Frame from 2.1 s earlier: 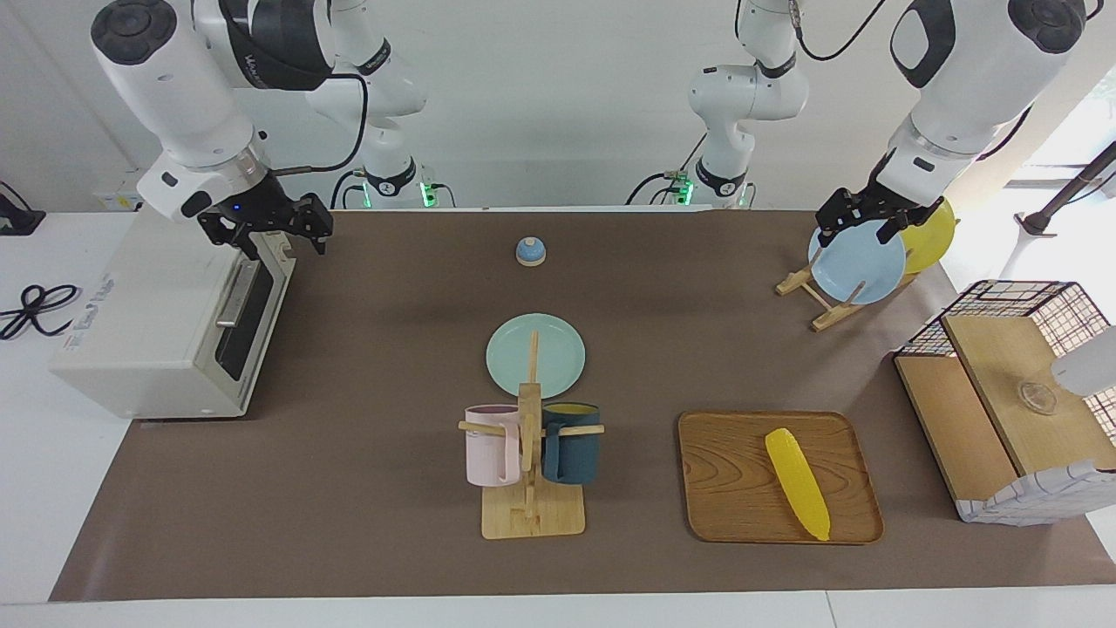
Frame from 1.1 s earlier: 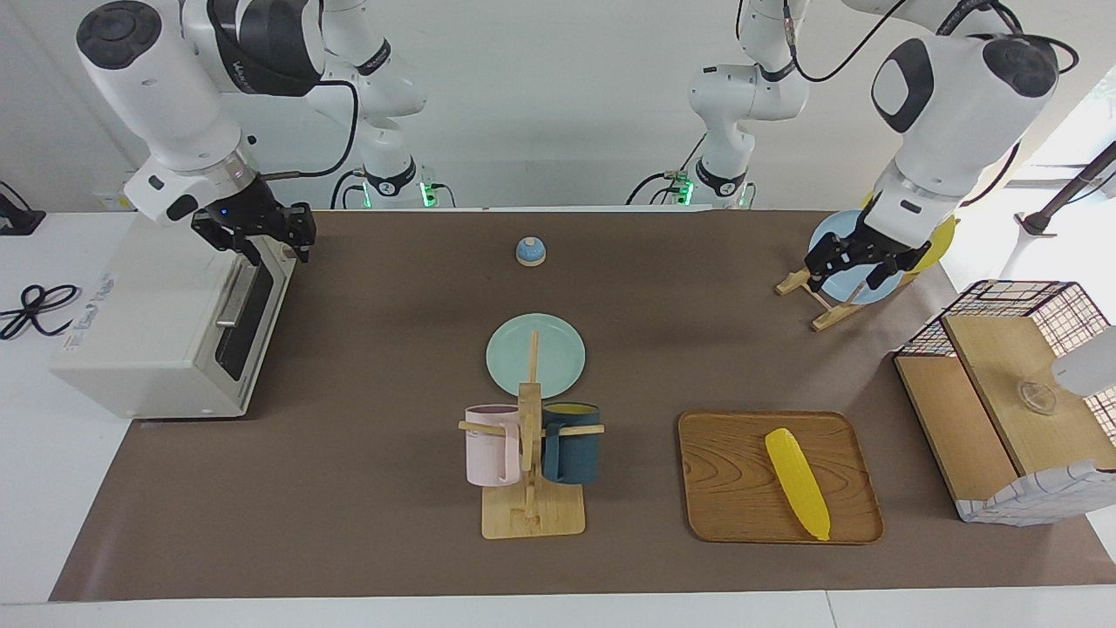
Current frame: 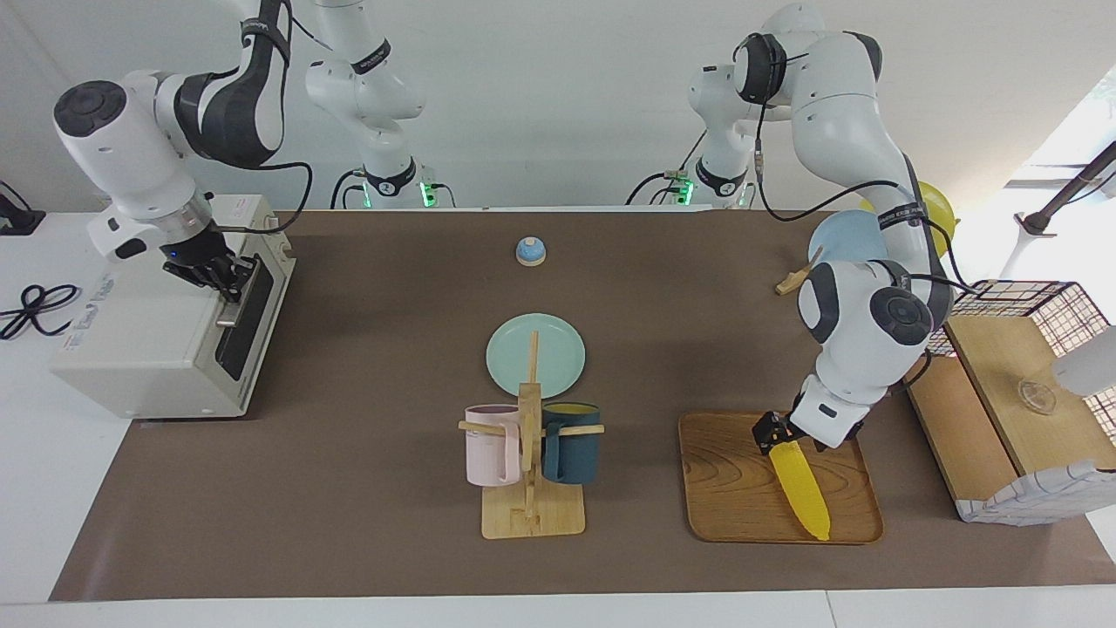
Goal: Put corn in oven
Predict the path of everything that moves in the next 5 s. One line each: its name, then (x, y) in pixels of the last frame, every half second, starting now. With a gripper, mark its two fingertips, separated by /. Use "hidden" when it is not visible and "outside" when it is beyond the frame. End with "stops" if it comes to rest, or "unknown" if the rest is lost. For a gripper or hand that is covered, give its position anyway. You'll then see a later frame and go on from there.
yellow corn cob: (797, 483) (797, 483) (797, 483) (796, 483) (779, 459) (691, 371) (580, 329) (541, 324) (530, 346) stops
oven door with glass window: (251, 323) (251, 323) (256, 323) (276, 329) (294, 335) (304, 342) stops
robot's left gripper: (768, 452)/(819, 448) (772, 468)/(822, 465) (774, 479)/(818, 478) (787, 481)/(818, 481) (772, 448)/(802, 447) (672, 363)/(702, 359) (554, 323)/(582, 321) (516, 328)/(542, 327) (512, 341)/(538, 340) (520, 346)/(565, 344) (625, 327)/(674, 323)
robot's right gripper: (233, 298)/(234, 298) (232, 298)/(232, 298) (259, 303)/(260, 303) (321, 331)/(322, 331) (346, 350)/(346, 350) (351, 356)/(352, 356) (354, 355)/(354, 355) (354, 354)/(355, 354) (337, 339)/(341, 339) (320, 309)/(366, 304) (345, 291)/(401, 286)

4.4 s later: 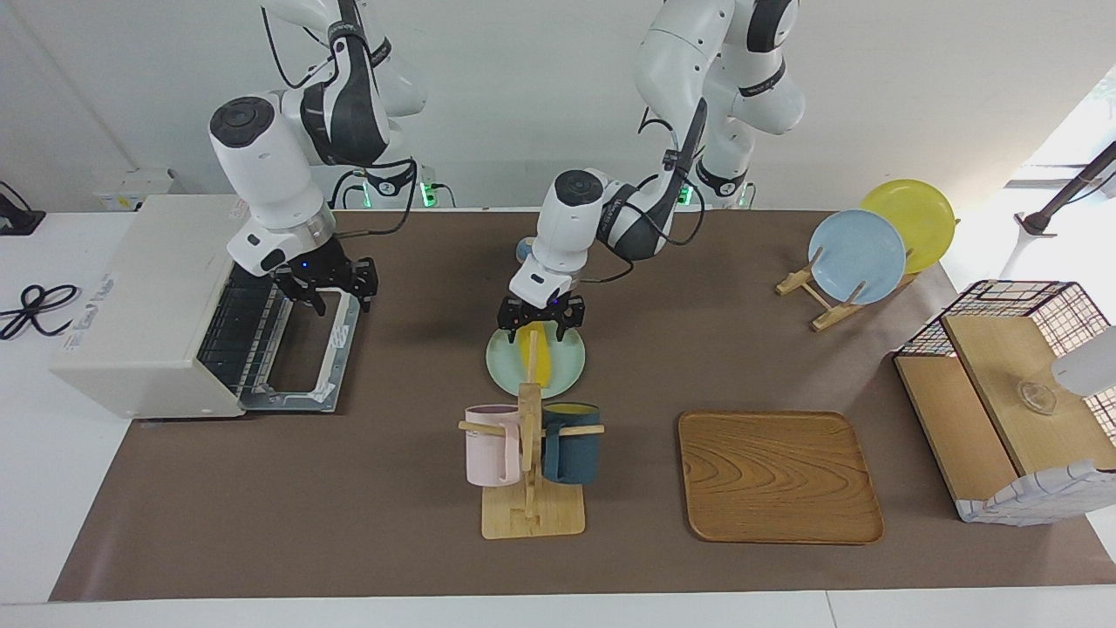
yellow corn cob: (534, 347) (533, 345) (532, 344) (532, 344) (532, 344) (532, 344) (525, 346) (460, 353) (364, 347) (294, 332) (260, 322)
light green plate: (535, 356) (535, 356) (535, 356) (535, 356) (535, 356) (535, 356) (530, 349) (465, 355) (368, 351) (296, 335) (264, 323)
robot's left gripper: (515, 344)/(559, 342) (613, 330)/(662, 326) (733, 312)/(783, 307) (797, 252)/(852, 250) (798, 249)/(853, 246) (812, 249)/(868, 246) (811, 256)/(867, 253) stops
robot's right gripper: (322, 311)/(365, 307) (335, 293)/(390, 287) (483, 292)/(537, 292) (557, 328)/(602, 327) (573, 338)/(593, 337) (568, 343)/(583, 341) (565, 343)/(567, 343) (517, 348)/(519, 348) (415, 351)/(416, 351) (349, 333)/(351, 334) (307, 321)/(308, 321)

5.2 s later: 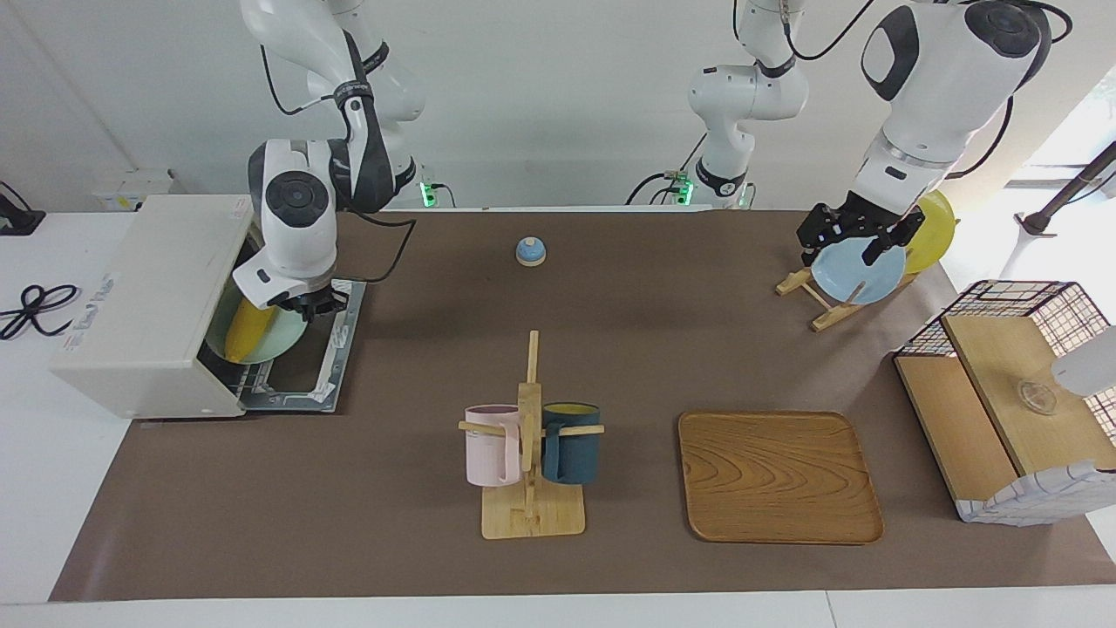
yellow corn cob: (251, 319) (236, 323) (244, 321) (250, 319) (253, 318) (253, 318) (253, 318) (253, 318) (239, 313) (224, 312) hidden
light green plate: (256, 319) (243, 318) (247, 318) (250, 318) (251, 318) (251, 318) (251, 318) (251, 318) (238, 315) (217, 315) hidden
oven door with glass window: (305, 344) (305, 344) (305, 344) (305, 344) (305, 344) (305, 344) (305, 344) (305, 344) (294, 335) (262, 324) (252, 323)
robot's right gripper: (306, 318)/(308, 318) (290, 320)/(291, 320) (286, 319)/(302, 321) (295, 318)/(307, 319) (365, 337)/(365, 337) (372, 345)/(373, 345) (367, 344)/(368, 344) (355, 344)/(355, 344) (341, 334)/(341, 334) (276, 303)/(277, 303) (230, 292)/(231, 292)

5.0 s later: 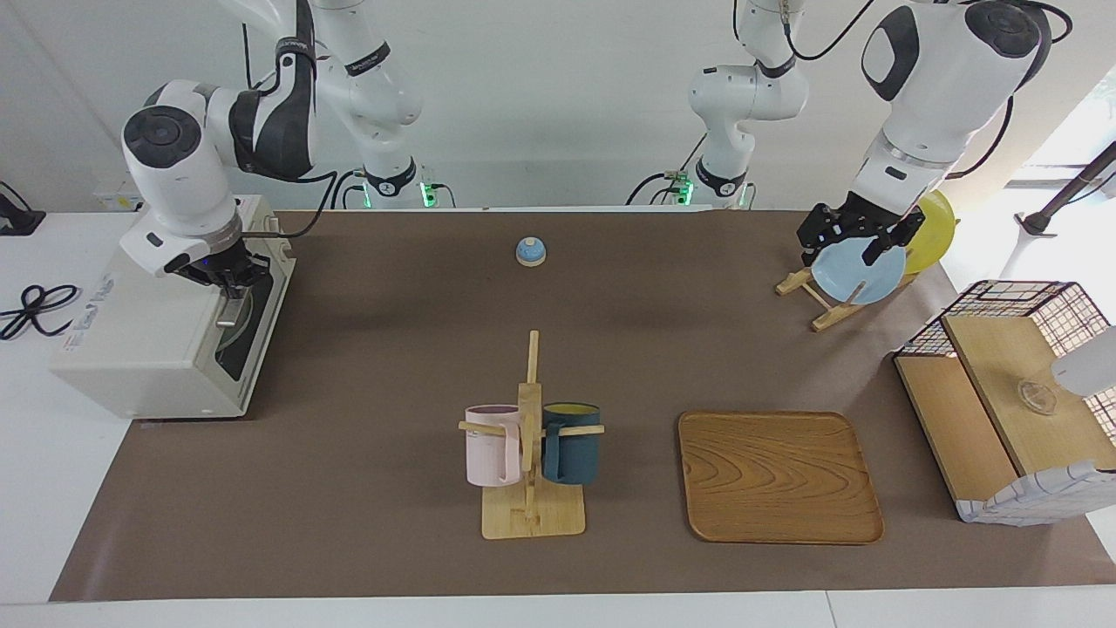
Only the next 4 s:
robot's right gripper: (232, 292)/(232, 292) (252, 270)/(260, 270) (275, 244)/(325, 240) (278, 236)/(341, 234) (269, 234)/(333, 232) (268, 235)/(332, 233) (256, 234)/(319, 234) (234, 229)/(296, 231) (230, 228)/(292, 230)

